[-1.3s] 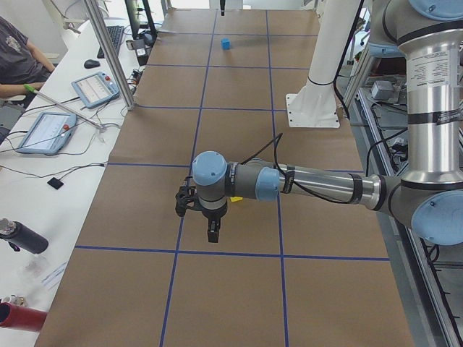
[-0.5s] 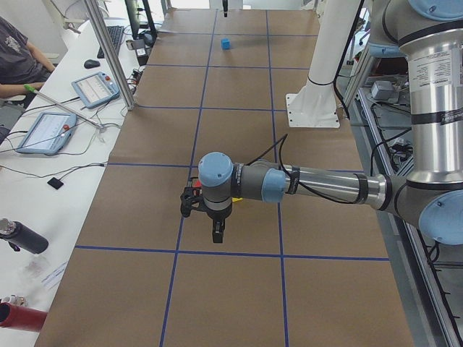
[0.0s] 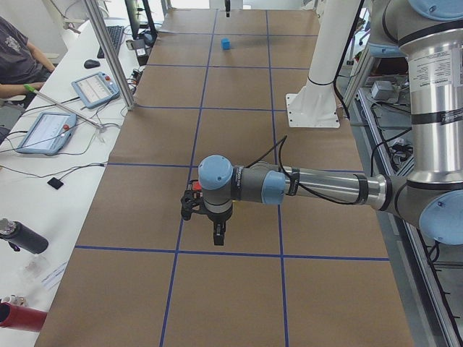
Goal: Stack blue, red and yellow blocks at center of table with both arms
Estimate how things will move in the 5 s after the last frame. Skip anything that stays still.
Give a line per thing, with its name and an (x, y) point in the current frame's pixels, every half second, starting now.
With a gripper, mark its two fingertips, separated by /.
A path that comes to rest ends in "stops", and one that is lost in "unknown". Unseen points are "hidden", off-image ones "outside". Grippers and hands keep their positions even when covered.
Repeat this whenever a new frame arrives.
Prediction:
blue block: (226, 44) (226, 44) (226, 44) (226, 44) (226, 44) (226, 44) (224, 45) (218, 51) (213, 64) (215, 87) (217, 96)
robot's left gripper: (220, 241)/(222, 216) (220, 241)/(222, 216) (220, 240)/(222, 215) (220, 237)/(222, 212) (219, 235)/(222, 210) (219, 234)/(222, 209) (219, 234)/(222, 209) (219, 231)/(222, 206) (218, 228)/(221, 203) (217, 226)/(220, 201) (217, 223)/(220, 199)
robot's right gripper: (229, 19)/(228, 14) (231, 30)/(229, 23) (232, 38)/(229, 31) (229, 43)/(225, 37) (228, 45)/(224, 39) (229, 48)/(226, 42) (228, 49)/(225, 45) (220, 50)/(218, 46) (214, 68)/(215, 64) (216, 92)/(218, 87) (221, 103)/(222, 98)

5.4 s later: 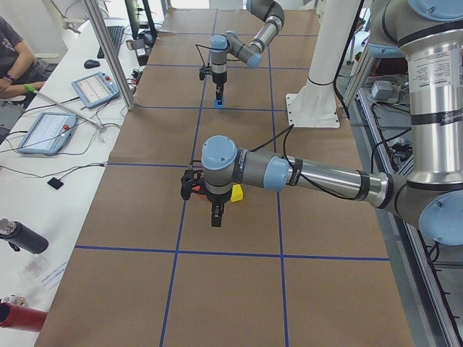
robot's left gripper: (217, 223)/(220, 199) (217, 223)/(220, 198) (217, 221)/(220, 197) (217, 221)/(220, 196) (218, 221)/(221, 197) (219, 222)/(222, 198) (219, 222)/(222, 198) (219, 222)/(222, 198) (219, 222)/(222, 198) (218, 217)/(220, 193) (212, 195)/(216, 174)
robot's right gripper: (220, 106)/(222, 100) (220, 107)/(221, 101) (219, 107)/(220, 102) (219, 108)/(220, 102) (219, 108)/(220, 102) (219, 108)/(220, 103) (220, 109)/(220, 103) (219, 110)/(220, 104) (218, 110)/(219, 102) (217, 104)/(218, 95) (221, 83)/(222, 76)

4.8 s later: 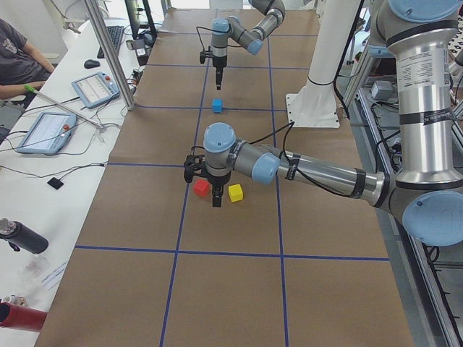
red block: (201, 188) (201, 188) (201, 188) (201, 188) (201, 188) (201, 188) (201, 188) (201, 188) (200, 182) (199, 171) (205, 137)
robot's left gripper: (216, 203)/(219, 181) (207, 186)/(214, 169) (204, 188)/(211, 172) (205, 189)/(213, 174) (203, 191)/(212, 176) (201, 193)/(210, 178) (199, 194)/(208, 179) (197, 195)/(205, 181) (198, 194)/(204, 185) (197, 178)/(202, 169) (204, 132)/(206, 123)
robot's right gripper: (220, 90)/(221, 82) (224, 73)/(226, 66) (227, 68)/(229, 61) (227, 68)/(229, 61) (227, 68)/(229, 61) (227, 68)/(229, 61) (227, 69)/(230, 62) (227, 69)/(230, 62) (227, 68)/(230, 61) (227, 67)/(230, 60) (225, 59)/(227, 52)

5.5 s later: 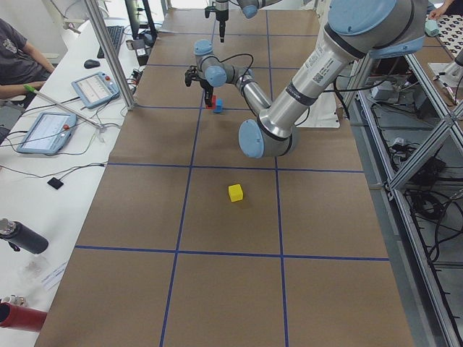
robot's left gripper: (210, 108)/(212, 101) (212, 103)/(214, 96) (215, 103)/(217, 97) (216, 102)/(217, 96) (216, 102)/(217, 96) (216, 102)/(217, 96) (216, 102)/(217, 96) (216, 103)/(217, 96) (216, 103)/(218, 96) (216, 103)/(218, 92) (219, 103)/(222, 91)

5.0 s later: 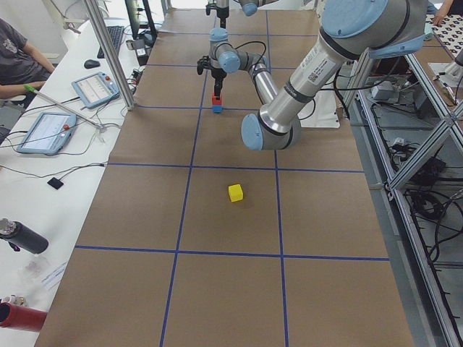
yellow block: (235, 193) (235, 193) (235, 193) (235, 193) (235, 193) (235, 193) (236, 189) (230, 157) (218, 106) (213, 90) (212, 90)
robot's left gripper: (218, 101)/(221, 90) (229, 135)/(233, 122) (238, 183)/(238, 166) (238, 197)/(236, 179) (234, 199)/(231, 182) (234, 201)/(232, 186) (235, 200)/(233, 190) (228, 159)/(227, 150) (216, 105)/(215, 97) (207, 95)/(208, 89) (208, 94)/(209, 88)

